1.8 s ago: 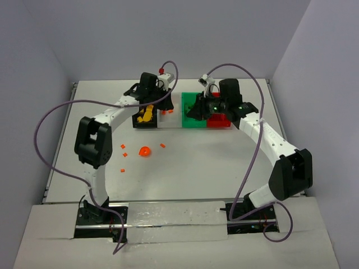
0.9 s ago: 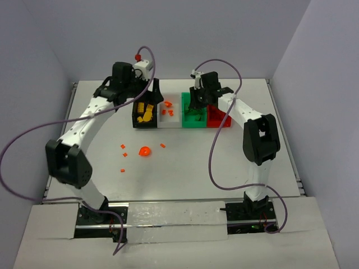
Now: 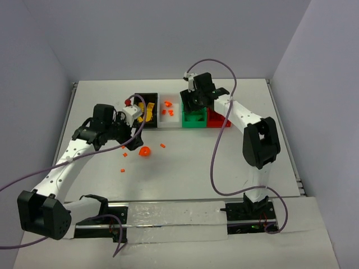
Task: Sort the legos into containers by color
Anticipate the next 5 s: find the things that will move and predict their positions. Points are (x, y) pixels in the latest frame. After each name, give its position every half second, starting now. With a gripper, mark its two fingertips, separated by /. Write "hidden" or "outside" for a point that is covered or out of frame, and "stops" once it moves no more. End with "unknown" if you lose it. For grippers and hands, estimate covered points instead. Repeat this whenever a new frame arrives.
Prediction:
round orange lego piece: (145, 151) (145, 151) (145, 151) (147, 143) (164, 111) (169, 106) (168, 112) (168, 112) (168, 112) (168, 112) hidden
robot's left gripper: (132, 134)/(143, 143) (136, 148)/(144, 154) (142, 148)/(146, 150) (145, 149)/(145, 149) (161, 101)/(161, 101) (166, 101)/(168, 102) (148, 85)/(158, 87) (114, 110)/(125, 111) (114, 127)/(124, 131) (112, 135)/(120, 139) (114, 161)/(119, 167)
robot's right gripper: (184, 111)/(193, 107) (183, 115)/(196, 109) (183, 120)/(196, 113) (185, 124)/(199, 116) (195, 142)/(208, 132) (196, 143)/(208, 132) (179, 147)/(189, 136) (161, 147)/(168, 140) (161, 148)/(166, 143) (162, 147)/(163, 146) (159, 126)/(160, 125)

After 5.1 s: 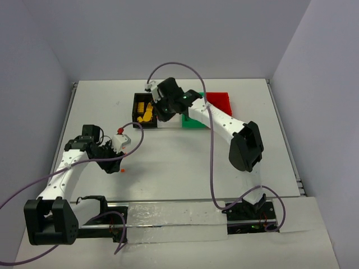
robot's left gripper: (114, 164)/(119, 170) (117, 164)/(121, 170) (119, 166)/(123, 173) (122, 166)/(125, 173) (122, 168)/(123, 170) (142, 146)/(142, 147) (169, 106)/(170, 107) (166, 100)/(172, 104) (125, 105)/(131, 107) (121, 142)/(127, 145) (122, 144)/(127, 148)
robot's right gripper: (159, 119)/(160, 118) (168, 108)/(169, 107) (165, 111)/(174, 106) (164, 106)/(174, 100) (166, 107)/(175, 100) (172, 111)/(186, 102) (213, 108)/(230, 103) (215, 115)/(232, 110) (213, 116)/(229, 111) (211, 118)/(227, 113) (210, 119)/(226, 114)

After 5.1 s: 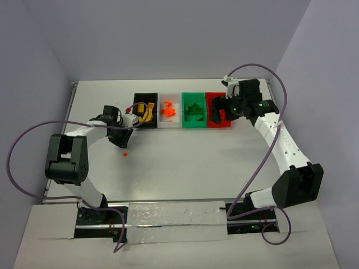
robot's left gripper: (122, 144)/(126, 147) (122, 144)/(124, 146) (144, 123)/(146, 125) (169, 105)/(171, 106) (166, 98)/(173, 102) (130, 140)/(133, 147) (127, 147)/(124, 157) (126, 148)/(123, 157) (127, 151)/(123, 159) (127, 152)/(124, 158) (127, 154)/(125, 157)

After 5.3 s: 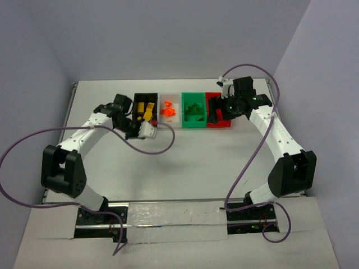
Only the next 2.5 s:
robot's left gripper: (145, 136)/(144, 139) (171, 108)/(172, 110) (168, 98)/(175, 104) (150, 92)/(162, 99) (106, 126)/(125, 129) (102, 130)/(122, 133)
robot's right gripper: (208, 121)/(223, 116) (208, 121)/(223, 116) (208, 121)/(223, 116) (217, 115)/(235, 110) (228, 126)/(247, 123) (233, 127)/(253, 126)

